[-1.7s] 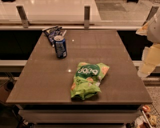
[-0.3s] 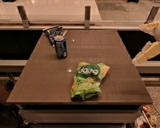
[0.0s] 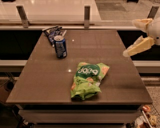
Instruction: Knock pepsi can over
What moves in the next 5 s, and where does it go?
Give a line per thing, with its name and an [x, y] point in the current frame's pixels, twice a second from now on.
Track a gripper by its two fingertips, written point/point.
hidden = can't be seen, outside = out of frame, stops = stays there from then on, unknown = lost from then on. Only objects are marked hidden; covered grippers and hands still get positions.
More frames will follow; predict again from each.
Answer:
robot gripper with yellow fingers: [124, 54]/[133, 22] [110, 44]/[120, 15] [99, 38]/[109, 12] [89, 34]/[100, 10] [83, 35]/[93, 13] [78, 38]/[88, 18] [72, 43]/[83, 24] [66, 47]/[77, 29] [61, 50]/[72, 31] [56, 53]/[67, 33] [53, 54]/[63, 36]

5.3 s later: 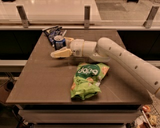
blue pepsi can: [60, 47] [59, 48] [58, 48] [57, 49] [59, 47] [64, 45] [68, 44] [71, 45] [73, 46] [74, 47] [73, 48]
robot gripper with yellow fingers: [52, 55]/[62, 38] [51, 51]/[58, 41] [51, 50]/[56, 41] [50, 50]/[56, 42] [52, 48]/[58, 40] [57, 47]/[62, 38] [61, 46]/[66, 38] [63, 47]/[68, 40] [66, 49]/[70, 41] [67, 50]/[71, 43] [66, 52]/[70, 45]

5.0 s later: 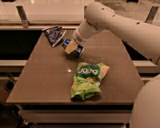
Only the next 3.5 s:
blue pepsi can: [73, 48] [73, 48] [73, 48] [71, 49] stops
robot gripper with yellow fingers: [66, 52]/[70, 45] [66, 52]/[70, 45] [66, 52]/[69, 45] [64, 54]/[68, 47] [63, 55]/[66, 48] [63, 55]/[66, 48] [62, 55]/[66, 48] [61, 59]/[67, 44]

